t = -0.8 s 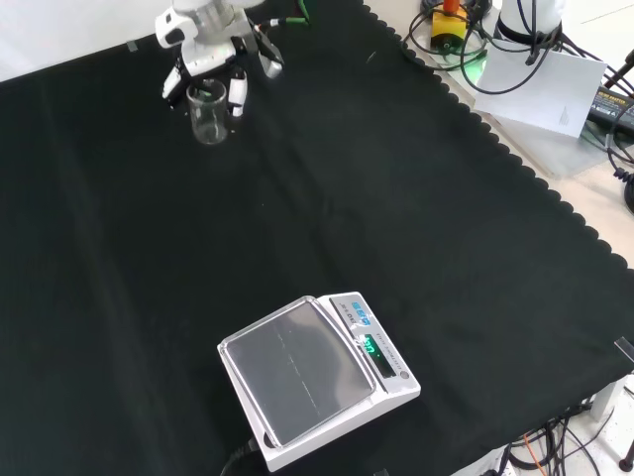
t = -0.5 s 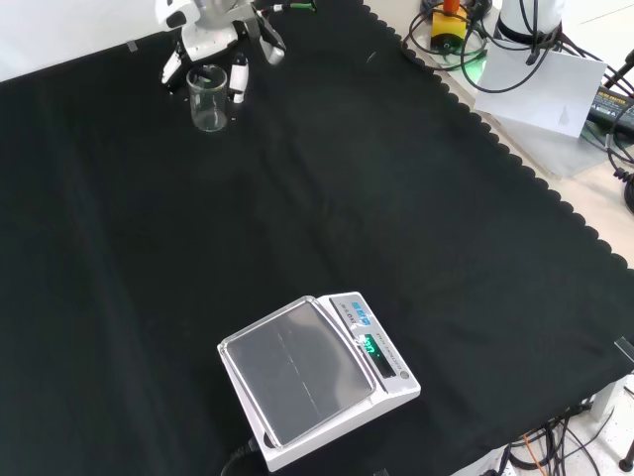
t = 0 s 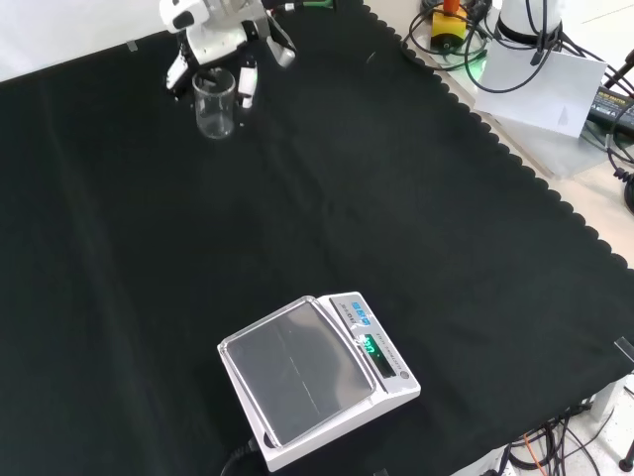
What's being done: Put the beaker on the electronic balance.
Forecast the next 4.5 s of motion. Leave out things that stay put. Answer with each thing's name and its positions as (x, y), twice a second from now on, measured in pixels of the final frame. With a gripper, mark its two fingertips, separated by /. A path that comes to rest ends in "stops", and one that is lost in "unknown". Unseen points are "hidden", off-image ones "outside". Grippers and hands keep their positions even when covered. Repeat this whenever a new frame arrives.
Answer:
clear glass beaker: (215, 103) (231, 162) (247, 221) (266, 279) (276, 320) (277, 334) (279, 338) (280, 343) (279, 352) (279, 352)
robot gripper: (189, 102)/(241, 111) (205, 165)/(259, 168) (221, 227)/(277, 226) (239, 289)/(297, 281) (249, 334)/(306, 320) (250, 349)/(308, 334) (252, 353)/(310, 337) (252, 359)/(311, 342) (247, 374)/(313, 353) (227, 389)/(329, 343)

